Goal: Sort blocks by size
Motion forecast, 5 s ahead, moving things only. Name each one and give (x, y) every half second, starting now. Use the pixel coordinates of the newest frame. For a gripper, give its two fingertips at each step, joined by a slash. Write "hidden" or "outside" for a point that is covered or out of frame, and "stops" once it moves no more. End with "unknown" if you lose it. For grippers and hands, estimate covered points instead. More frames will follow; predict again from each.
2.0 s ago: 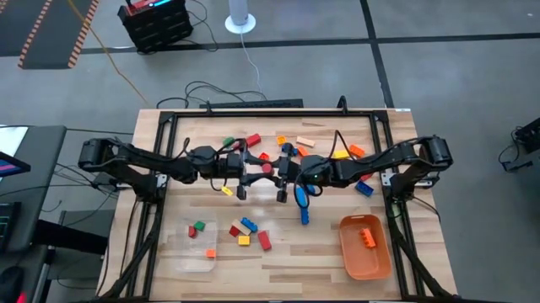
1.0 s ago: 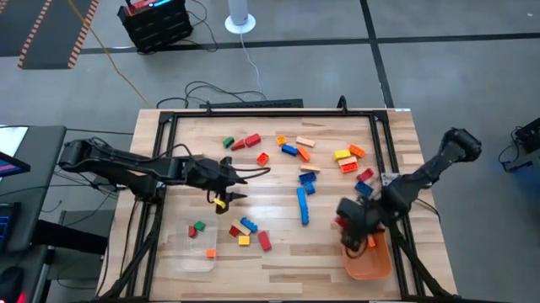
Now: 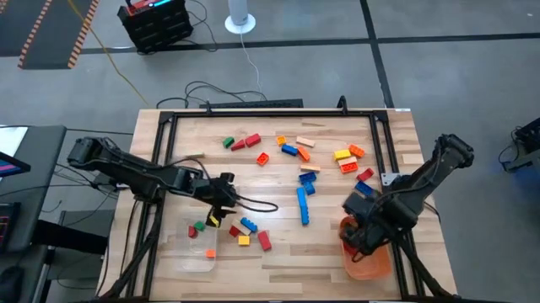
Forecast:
blue studded brick: (249, 225) (250, 225) (251, 225) (252, 218) (267, 201) (277, 198) (277, 198) (301, 207) hidden hidden hidden
robot's left gripper: (240, 201)/(236, 213) (244, 213)/(239, 224) (250, 219)/(245, 229) (250, 215)/(249, 219) (265, 198)/(263, 203) (274, 196)/(273, 201) (275, 195)/(273, 201) (269, 188)/(267, 202) (257, 198)/(254, 212) (252, 218)/(246, 231) (265, 236)/(255, 246)
robot's right gripper: (344, 224)/(355, 210) (308, 205)/(316, 187) (305, 203)/(312, 185) (309, 202)/(316, 184) (295, 213)/(300, 194) (279, 207)/(283, 187) (277, 202)/(279, 194) (300, 210)/(301, 202) (352, 236)/(355, 228) (347, 232)/(354, 218) (327, 220)/(332, 206)

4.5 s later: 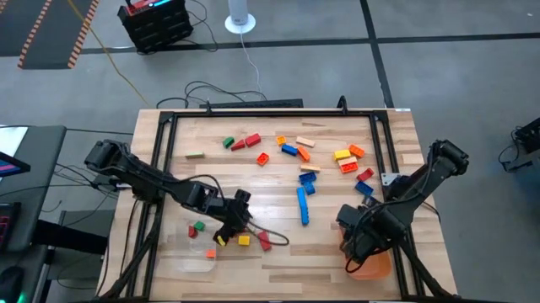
red rectangular block: (264, 241) (265, 240) (266, 240) (269, 234) (273, 220) (276, 210) (277, 203) (278, 196) hidden hidden hidden
robot's left gripper: (252, 218)/(246, 231) (265, 236)/(255, 246) (268, 233)/(258, 242) (268, 232)/(263, 239) (270, 218)/(267, 225) (277, 198)/(275, 205) (280, 193)/(279, 201) (281, 191)/(279, 200) (260, 192)/(257, 205) (243, 212)/(239, 225) (240, 217)/(238, 229)
robot's right gripper: (347, 232)/(354, 218) (327, 220)/(332, 206) (327, 220)/(332, 206) (326, 220)/(331, 207) (334, 216)/(340, 204) (293, 209)/(299, 194) (274, 205)/(278, 186) (272, 197)/(274, 187) (313, 221)/(314, 212) (348, 236)/(355, 225) (335, 226)/(341, 214)

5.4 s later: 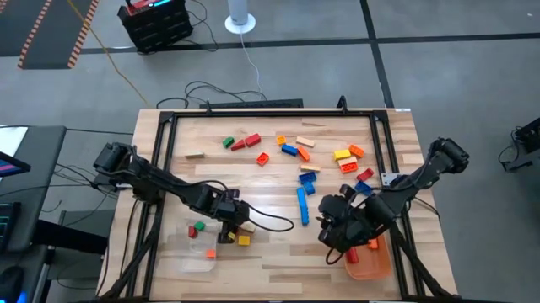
plain wooden bar: (246, 226) (246, 226) (246, 227) (249, 220) (255, 216) (265, 214) (275, 212) (278, 211) (289, 215) hidden hidden
robot's left gripper: (241, 216)/(240, 228) (246, 219)/(244, 231) (246, 221)/(243, 231) (249, 217)/(248, 223) (265, 213)/(263, 219) (282, 205)/(281, 211) (287, 203)/(286, 210) (288, 202)/(287, 209) (284, 194)/(283, 208) (255, 200)/(251, 214) (245, 210)/(240, 224)
robot's right gripper: (316, 217)/(322, 205) (312, 216)/(318, 203) (311, 216)/(317, 204) (314, 216)/(319, 203) (316, 217)/(320, 204) (291, 216)/(295, 201) (285, 213)/(288, 198) (285, 211)/(288, 199) (288, 209)/(290, 201) (342, 236)/(344, 228) (351, 235)/(356, 225)

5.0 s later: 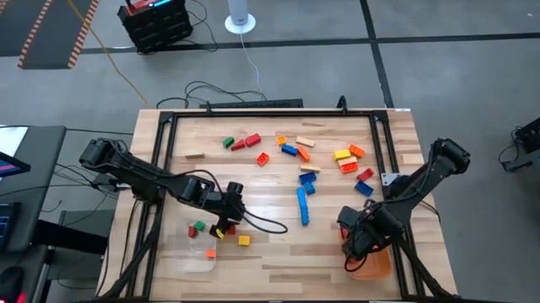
yellow cube: (244, 241) (244, 241) (244, 241) hidden hidden hidden hidden (194, 224) stops
green cube: (199, 226) (199, 226) (199, 226) hidden hidden hidden (198, 238) stops
small dark red block: (192, 231) (192, 231) (192, 231) (192, 231) (192, 231) hidden (188, 244) stops
robot's left gripper: (245, 210)/(240, 224) (242, 226)/(237, 239) (247, 233)/(243, 247) (246, 235)/(243, 249) (246, 237)/(245, 244) (206, 218)/(204, 225) (192, 211)/(190, 225) (224, 221)/(221, 236) (230, 223)/(224, 236) (234, 222)/(230, 235) (235, 224)/(232, 234)
robot's right gripper: (351, 235)/(356, 225) (326, 215)/(331, 204) (322, 211)/(326, 201) stops

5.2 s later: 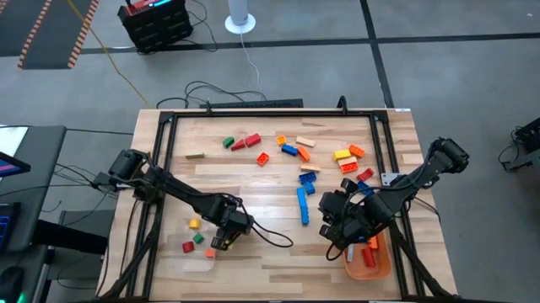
robot's left gripper: (234, 225)/(232, 233) (237, 222)/(236, 223) (233, 217)/(233, 217) (206, 219)/(206, 219) (208, 199)/(205, 209) (223, 169)/(222, 178) (250, 154)/(252, 163) (262, 148)/(267, 160) (264, 149)/(269, 160) (268, 151)/(272, 162) (272, 154)/(276, 164)
robot's right gripper: (319, 208)/(324, 198) (319, 208)/(324, 198) (319, 208)/(324, 198) (318, 209)/(323, 198) (318, 209)/(323, 199) (314, 208)/(318, 198) (298, 187)/(303, 178) stops

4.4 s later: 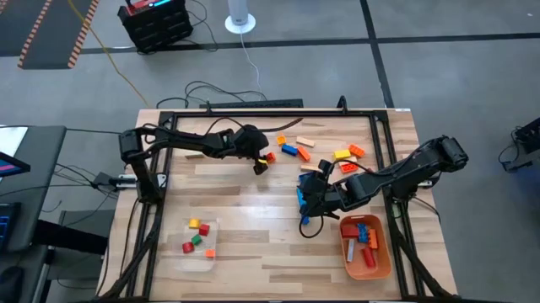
robot's left gripper: (267, 148)/(271, 159) (272, 155)/(276, 166) (274, 158)/(275, 161) (270, 155)/(271, 156) (273, 152)/(275, 164) (271, 155)/(274, 166) (269, 157)/(270, 163) (244, 166)/(243, 174) (202, 221)/(200, 229) (197, 220)/(195, 234) (200, 171)/(200, 184)
robot's right gripper: (298, 186)/(302, 176) (297, 186)/(301, 176) (297, 186)/(301, 176) (296, 186)/(301, 176) (294, 187)/(298, 177) (294, 187)/(298, 177) (294, 188)/(298, 178) (297, 198)/(301, 188) (291, 198)/(295, 188) stops

